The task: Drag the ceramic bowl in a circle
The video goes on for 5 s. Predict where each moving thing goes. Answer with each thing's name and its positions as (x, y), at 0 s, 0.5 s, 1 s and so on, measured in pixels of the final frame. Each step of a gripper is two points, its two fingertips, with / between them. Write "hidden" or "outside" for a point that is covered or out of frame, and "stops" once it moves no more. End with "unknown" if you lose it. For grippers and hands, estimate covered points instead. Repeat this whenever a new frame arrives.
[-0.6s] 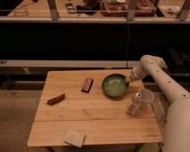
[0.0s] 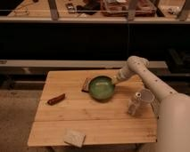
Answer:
green ceramic bowl: (102, 88) (107, 94) (113, 100) (117, 89) (109, 89) (102, 94) (108, 99) (115, 95) (108, 89) (101, 88) (100, 98)
robot's right gripper: (114, 83)/(111, 83) (112, 92)/(110, 93) (123, 95)/(121, 96) (131, 83)/(128, 83) (118, 82)/(116, 83) (112, 88)/(110, 88) (119, 93)/(116, 94) (128, 89)/(125, 90) (122, 82)/(120, 83) (110, 80)/(108, 81) (110, 89)/(108, 90)

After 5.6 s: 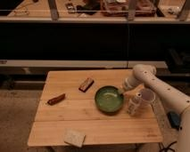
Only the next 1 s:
green ceramic bowl: (109, 99) (113, 91) (106, 88)
robot's right gripper: (120, 92)/(118, 93) (125, 85)/(123, 86) (117, 81)/(115, 82)

